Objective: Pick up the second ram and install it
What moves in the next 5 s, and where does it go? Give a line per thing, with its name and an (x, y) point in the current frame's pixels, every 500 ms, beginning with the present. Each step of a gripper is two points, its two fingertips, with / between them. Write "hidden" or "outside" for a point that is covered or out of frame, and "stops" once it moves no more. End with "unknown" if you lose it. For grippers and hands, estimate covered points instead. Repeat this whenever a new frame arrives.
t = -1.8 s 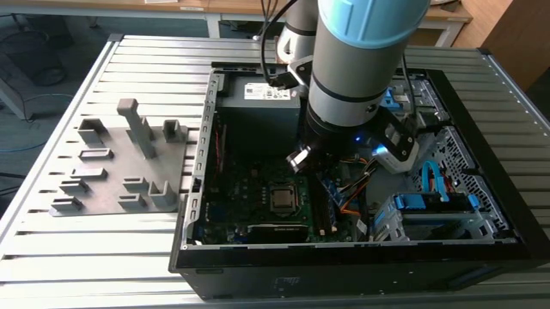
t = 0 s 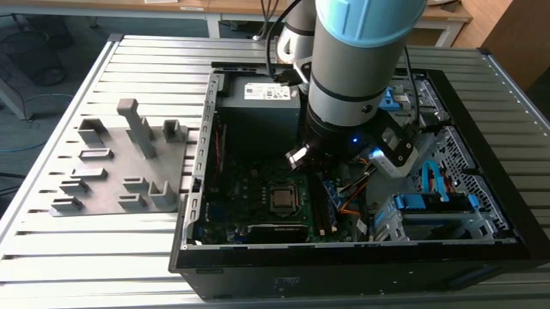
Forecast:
blue RAM stick: (321, 176) (321, 176) (322, 176) (322, 176) (323, 176) (323, 177) (323, 177) (319, 178) (313, 180) (308, 181) (308, 181)
gripper: (325, 175)/(323, 175) (325, 175)/(323, 175) (325, 175)/(324, 176) (326, 175)/(324, 176) (326, 176)/(325, 176) (327, 176)/(325, 177) (327, 176)/(325, 177) (326, 177)/(324, 177) (316, 178)/(315, 178) (310, 178)/(309, 178) (310, 178)/(309, 178)

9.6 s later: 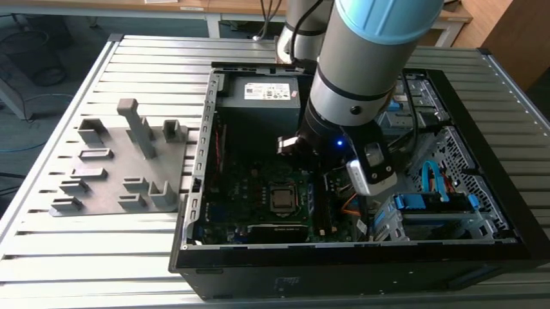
blue RAM stick: (308, 181) (308, 181) (310, 183) (313, 186) (314, 188) (315, 190) (316, 192) (318, 194) stops
gripper: (312, 178)/(311, 178) (312, 178)/(310, 178) (312, 179)/(310, 179) (316, 181)/(314, 181) (317, 184)/(315, 184) (317, 184)/(315, 184) (320, 185)/(318, 185) (320, 185)/(319, 185) (321, 191)/(320, 191) stops

